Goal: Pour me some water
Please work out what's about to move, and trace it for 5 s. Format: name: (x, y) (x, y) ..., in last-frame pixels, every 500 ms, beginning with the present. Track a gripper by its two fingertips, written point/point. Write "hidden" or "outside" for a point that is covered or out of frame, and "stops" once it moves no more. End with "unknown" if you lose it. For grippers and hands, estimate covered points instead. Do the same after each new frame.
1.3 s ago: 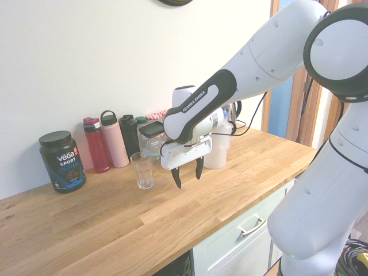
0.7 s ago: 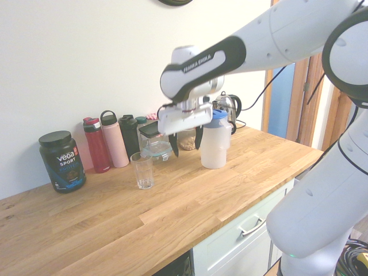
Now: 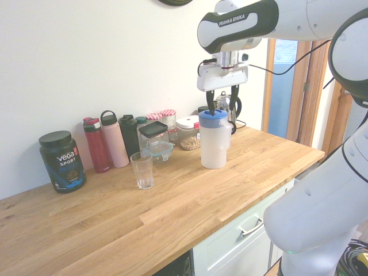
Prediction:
translucent pitcher with blue lid: (214, 139) (214, 139) (214, 139) (214, 139) (213, 138) (210, 134) (200, 122) (185, 123) (175, 130) (168, 136) (166, 143)
robot gripper: (212, 115)/(231, 111) (216, 131)/(234, 126) (218, 136)/(233, 130) (219, 137)/(232, 131) (219, 137)/(229, 132) (218, 133)/(224, 130) (211, 122)/(216, 119) (201, 120)/(203, 118) (191, 122)/(192, 119) (182, 124)/(184, 121) (177, 130)/(180, 127)

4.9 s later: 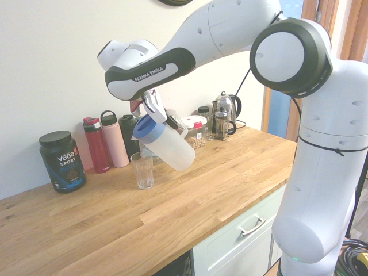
translucent pitcher with blue lid: (164, 141) (168, 145) (171, 144) (171, 147) (171, 149) (171, 147) (174, 138) (189, 123) (201, 128) (209, 132) (213, 136)
robot gripper: (176, 129)/(178, 126) (181, 131)/(184, 129) (184, 130)/(187, 127) (183, 132)/(186, 129) (182, 133)/(185, 130) (182, 132)/(185, 129) (187, 125)/(190, 123) (203, 117)/(206, 114) (212, 125)/(217, 123) (217, 133)/(222, 130) (218, 138)/(224, 136)

